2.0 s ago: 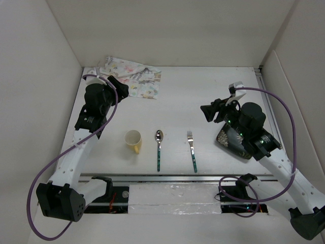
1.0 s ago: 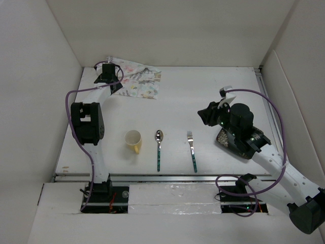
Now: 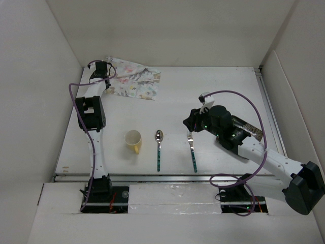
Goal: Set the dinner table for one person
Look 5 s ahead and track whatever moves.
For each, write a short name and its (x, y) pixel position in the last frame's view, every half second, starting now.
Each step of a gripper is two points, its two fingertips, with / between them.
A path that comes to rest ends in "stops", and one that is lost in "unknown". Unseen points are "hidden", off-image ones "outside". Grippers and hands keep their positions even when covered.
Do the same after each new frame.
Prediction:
animal-print cloth placemat: (133, 80) (157, 81) (173, 95) (174, 96) (174, 95) (174, 95) (175, 94) (175, 94) (175, 95) (179, 95) (167, 87)
robot's left gripper: (101, 90)/(103, 89) (152, 83)/(153, 83) (169, 84)/(174, 82) (168, 107)/(174, 109) (166, 113)/(172, 114) (170, 126)/(177, 128) (173, 127)/(177, 129) (176, 127)/(182, 129) (178, 126)/(180, 127) (153, 88)/(155, 87) (104, 60)/(105, 59)
robot's right gripper: (183, 121)/(188, 119) (184, 110)/(190, 108) (194, 107)/(203, 107) (193, 114)/(201, 115) (195, 112)/(199, 113) (199, 111)/(199, 111) (199, 110)/(199, 110) (199, 110)/(199, 110) (199, 111)/(199, 111) (204, 99)/(204, 99) (234, 69)/(234, 69)

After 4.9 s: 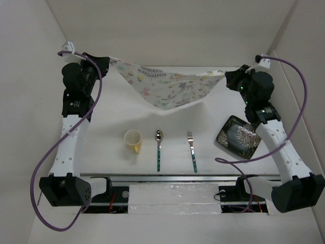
animal-print cloth placemat: (166, 86) (174, 93) (162, 100) (165, 101) (163, 88) (162, 83) (162, 82) (162, 82) (162, 81) (162, 82) (163, 87)
robot's left gripper: (106, 58)/(107, 57) (100, 64)/(101, 63) (84, 75)/(85, 74) (108, 77)/(109, 76) (117, 70)/(121, 67) (115, 80)/(118, 78) (108, 97)/(115, 91) (112, 99)/(116, 96) (114, 98)/(115, 98) (114, 99)/(115, 98) (113, 107)/(114, 106)
robot's right gripper: (227, 72)/(227, 72) (239, 71)/(239, 71) (246, 78)/(246, 78) (217, 70)/(217, 70) (205, 61)/(211, 64) (213, 78)/(213, 78) (204, 99)/(210, 100) (204, 104)/(210, 106) (203, 103)/(208, 104) (205, 106)/(205, 106) (213, 114)/(213, 114)

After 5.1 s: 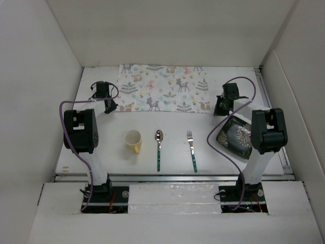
dark floral square plate: (240, 137) (240, 137) (240, 137) (240, 137) (240, 137) (240, 137) (240, 137) (240, 137) (235, 133) (237, 121) (219, 102)
robot's left gripper: (113, 109)/(114, 108) (109, 115)/(117, 110) (108, 90)/(117, 84) (117, 92)/(126, 90) (118, 95)/(127, 92) (119, 102)/(127, 96) (121, 106)/(123, 106) (135, 114)/(139, 114) (136, 117)/(140, 118) (136, 117)/(141, 118) (131, 116)/(139, 116)
robot's right gripper: (214, 114)/(214, 114) (205, 111)/(211, 112) (207, 109)/(213, 110) (211, 111)/(211, 111) (212, 114)/(212, 114) (219, 116)/(219, 116) (230, 109)/(237, 112) (258, 131)/(265, 142) (247, 137)/(251, 143) (253, 133)/(253, 133) (238, 103)/(238, 103)

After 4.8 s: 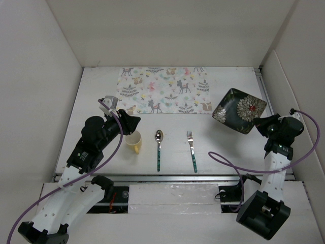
dark floral square plate: (239, 111) (178, 83) (164, 84) (160, 85) (161, 89) stops
yellow mug: (134, 141) (134, 141) (134, 141) (134, 141) (134, 141) (134, 141) (134, 141) (134, 141) (136, 136) (183, 71) (195, 66)
robot's left gripper: (134, 116)/(139, 117) (122, 113)/(134, 114) (122, 113)/(134, 113) (122, 113)/(134, 113) (124, 113)/(136, 114) (125, 113)/(133, 113) (113, 110)/(116, 110) (111, 111)/(115, 110) (111, 111)/(116, 111) (112, 112)/(120, 111) (114, 112)/(122, 111)
robot's right gripper: (254, 118)/(254, 118) (195, 82)/(195, 82) (178, 83)/(178, 83) (174, 85)/(174, 85) (172, 86)/(176, 89) (185, 79)/(186, 80) (143, 141)/(151, 134) (133, 153)/(142, 148) (139, 145)/(141, 144) (181, 80)/(182, 80) (194, 71)/(196, 72)

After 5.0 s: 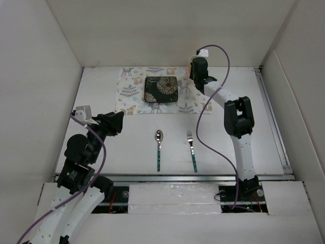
green-handled spoon: (159, 149) (159, 149) (159, 149) (159, 149) (159, 149) (154, 148) (173, 115) (184, 92) (188, 87) stops
robot's right gripper: (194, 71)/(196, 72) (199, 73)/(201, 73) (199, 74)/(206, 75) (205, 69)/(205, 69) (157, 152)/(163, 150) (157, 158)/(157, 157) (179, 117)/(179, 117) (187, 92)/(188, 92) (189, 94)/(189, 94) (187, 96)/(196, 96) (185, 154)/(190, 153)

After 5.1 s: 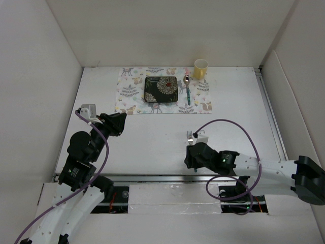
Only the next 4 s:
green-handled fork: (192, 151) (190, 150) (173, 136) (131, 93) (137, 82) (132, 91) (132, 91) (130, 92) (129, 94)
robot's left gripper: (120, 113)/(125, 112) (120, 113)/(126, 113) (120, 113)/(126, 113) (98, 114)/(104, 111) (97, 114)/(104, 112) (99, 114)/(106, 112) (100, 114)/(108, 112) (100, 114)/(108, 112) (101, 114)/(111, 111)
robot's right gripper: (185, 160)/(192, 159) (189, 162)/(192, 162) (176, 147)/(176, 147) (131, 102)/(131, 102) (137, 92)/(137, 92) (133, 101)/(134, 101) (132, 100)/(133, 100) (132, 102)/(135, 102) (133, 88)/(145, 89)

